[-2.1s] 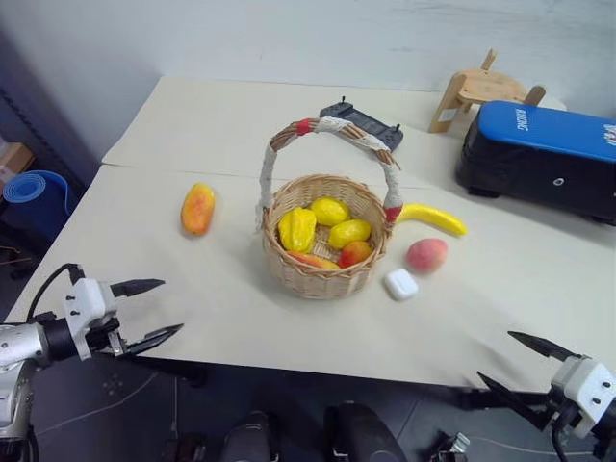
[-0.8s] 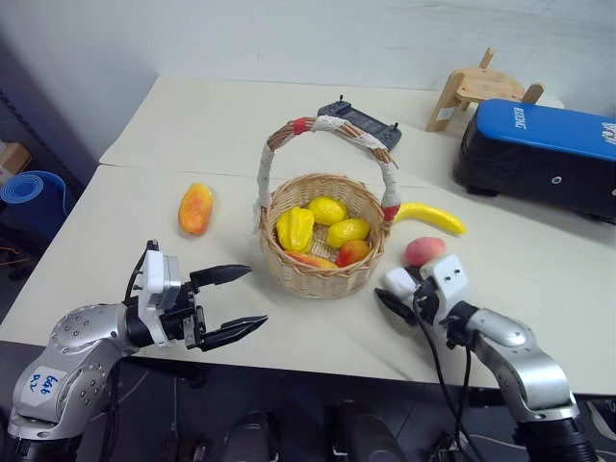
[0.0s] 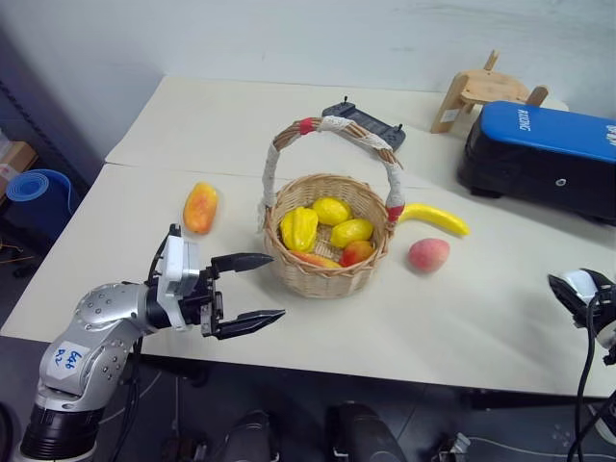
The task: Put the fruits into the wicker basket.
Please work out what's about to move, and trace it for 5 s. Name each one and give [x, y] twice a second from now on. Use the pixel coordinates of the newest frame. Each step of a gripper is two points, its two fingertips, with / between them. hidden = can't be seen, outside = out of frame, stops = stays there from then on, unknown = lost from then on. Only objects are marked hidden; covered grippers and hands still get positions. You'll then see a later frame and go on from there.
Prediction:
white earbud case: [580, 287] [575, 296] hidden [579, 303] [579, 303] [579, 303] [579, 303] hidden hidden [579, 303] hidden
orange-red mango: [198, 208] [198, 208] [198, 208] [198, 208] [201, 206] [216, 197] [221, 183] [320, 214] [351, 241] [344, 240] [346, 243]
left gripper: [274, 258]/[286, 312] [258, 244]/[270, 293] [126, 257]/[156, 285] [74, 268]/[109, 275] [194, 198]/[200, 203] [218, 202]/[228, 210] [220, 193]/[230, 213] [304, 208]/[311, 242] [291, 197]/[295, 240] [208, 218]/[216, 265] [217, 199]/[224, 251]
right gripper: [548, 274]/[579, 269] [537, 272]/[587, 267] [433, 288]/[466, 243] [377, 285]/[407, 227] [369, 272]/[398, 211] [372, 277]/[403, 219] [385, 277]/[419, 223] [424, 266]/[466, 220] [455, 302]/[502, 270] [480, 314]/[524, 291] [426, 259]/[461, 236]

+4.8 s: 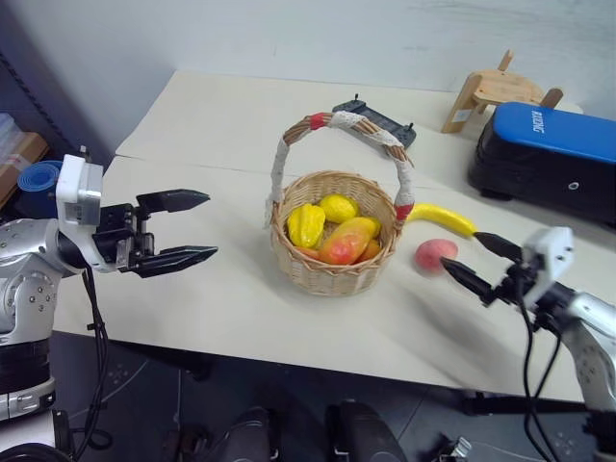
pink peach: [430, 255] [436, 255] [428, 253] [370, 235] [327, 232] [310, 231] stops
yellow banana: [432, 216] [432, 216] [432, 216] [432, 216] [432, 216] [432, 216] [432, 216] [442, 224] [454, 235] [466, 246] [351, 208]
left gripper: [211, 197]/[218, 249] [227, 201]/[233, 254] [232, 204]/[235, 257] [237, 210]/[241, 260] [239, 208]/[243, 258] [238, 198]/[244, 246] [241, 180]/[248, 225] [242, 181]/[250, 226] [243, 187]/[252, 232] [244, 193]/[253, 238] [244, 186]/[252, 230]
right gripper: [440, 257]/[473, 233] [404, 262]/[445, 241] [395, 267]/[427, 235] [384, 253]/[417, 221] [420, 252]/[452, 224] [470, 249]/[507, 229] [458, 227]/[494, 207] [464, 235]/[494, 217] [475, 250]/[498, 236] [485, 265]/[502, 255] [376, 235]/[396, 224]

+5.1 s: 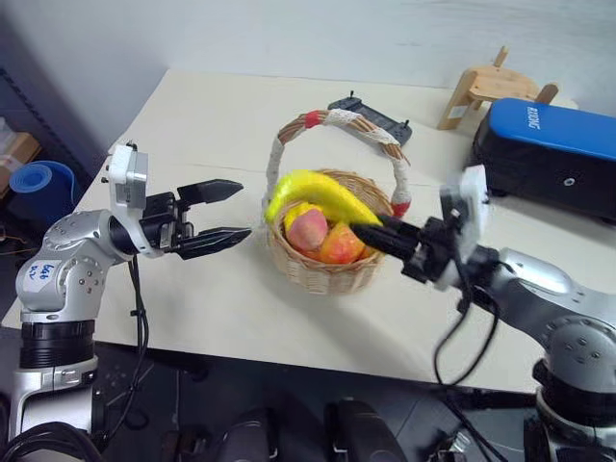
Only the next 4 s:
orange-red mango: [350, 242] [350, 242] [350, 242] [350, 242] [363, 238] [407, 233] [468, 233] [505, 230] [499, 231]
pink peach: [310, 231] [310, 231] [312, 235] [312, 235] [326, 225] [377, 209] [452, 204] [495, 199] [480, 200]
yellow banana: [322, 195] [330, 205] [323, 216] [323, 216] [345, 206] [410, 195] [494, 204] [542, 209] [527, 204]
wicker basket with handle: [330, 223] [330, 223] [330, 223] [332, 223] [354, 216] [411, 208] [480, 214] [520, 216] [510, 214]
left gripper: [244, 186]/[252, 230] [242, 182]/[252, 227] [243, 179]/[253, 225] [247, 181]/[256, 228] [255, 184]/[262, 230] [267, 187]/[271, 233] [273, 193]/[275, 238] [263, 219]/[265, 263] [242, 267]/[249, 310]
right gripper: [348, 225]/[370, 214] [335, 211]/[360, 198] [369, 283]/[391, 248] [397, 216]/[417, 192] [393, 213]/[398, 201] [448, 212]/[460, 204] [501, 224]/[529, 220] [536, 252]/[589, 236] [473, 325]/[504, 281]

